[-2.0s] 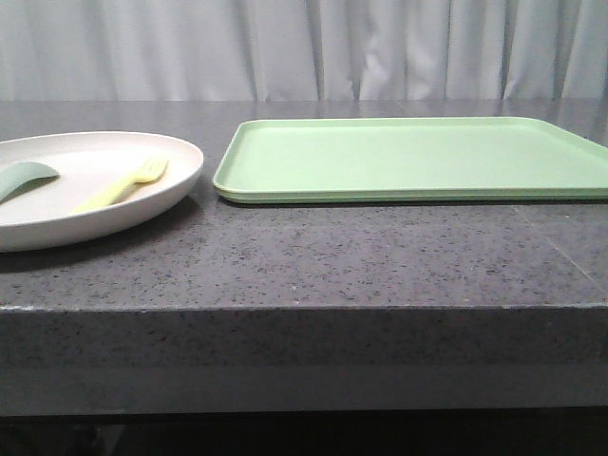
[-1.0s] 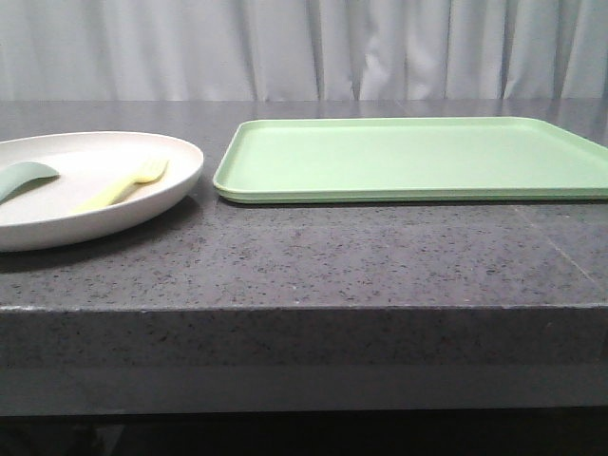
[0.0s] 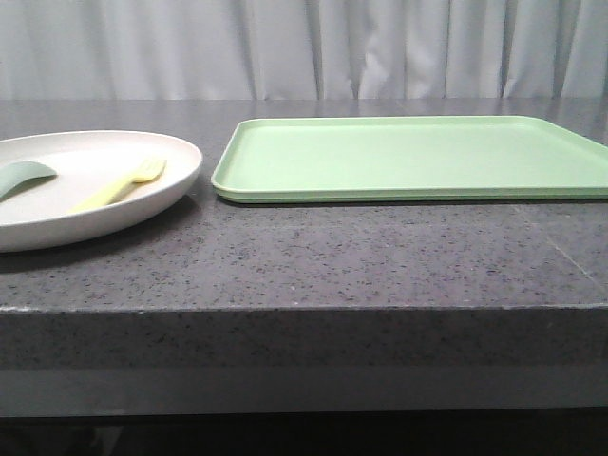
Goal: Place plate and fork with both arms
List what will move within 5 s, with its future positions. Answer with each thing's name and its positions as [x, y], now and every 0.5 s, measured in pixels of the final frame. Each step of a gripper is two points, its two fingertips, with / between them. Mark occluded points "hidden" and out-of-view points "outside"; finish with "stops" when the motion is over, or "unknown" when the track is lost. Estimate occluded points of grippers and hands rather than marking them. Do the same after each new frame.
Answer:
pale pink plate: [62, 190] [62, 190] [62, 190] [62, 190] [62, 190] [63, 190] [64, 190] [84, 171] [186, 117] [346, 110] [421, 133]
yellow fork: [120, 187] [120, 187] [120, 187] [120, 187] [120, 187] [121, 187] [123, 186] [139, 176] [252, 123] [405, 117] [470, 138]
grey-green spoon: [13, 183] [13, 183] [13, 183] [13, 183] [13, 183] [15, 182] [16, 181] [35, 159] [143, 110] [300, 106] [373, 131]
robot's left gripper: outside outside outside outside outside outside outside outside outside [225, 57]/[228, 56] [302, 88]/[304, 86]

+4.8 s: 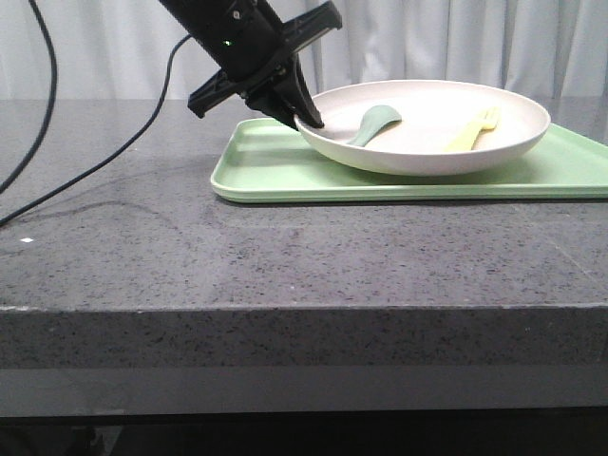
pale pink plate: [423, 127] [418, 143] stops
yellow fork: [471, 133] [466, 146] stops
grey-green spoon: [372, 126] [373, 141] stops
robot's left gripper: [300, 83]/[302, 81] [298, 95]/[310, 85] [266, 7]/outside [185, 7]/[185, 7] outside outside outside stops
robot's right gripper: outside outside outside outside outside outside outside outside [442, 52]/[506, 67] [419, 112]/[478, 125] [414, 132]/[472, 144]

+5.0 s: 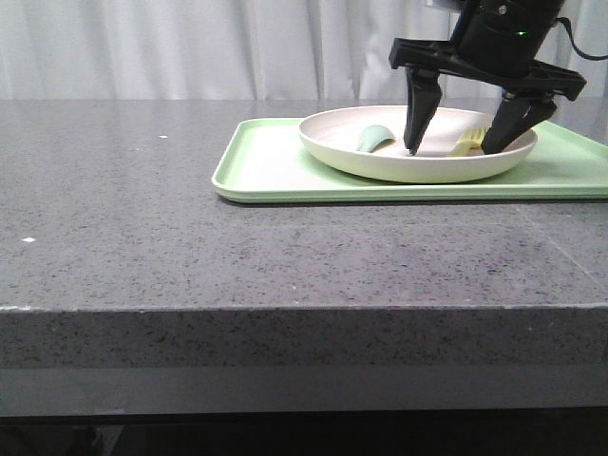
yellow fork: [466, 146] [451, 142] [463, 124] [475, 105] [505, 112] [547, 135] [570, 153] [567, 161] stops
robot's right gripper: [414, 132]/[472, 144] [439, 139]/[450, 141] [440, 139]/[450, 141] [446, 107]/[455, 109] [539, 92]/[548, 93] [549, 138]/[559, 140] [546, 142]/[561, 144] [539, 141]/[568, 144] [587, 39]/[587, 39] outside outside

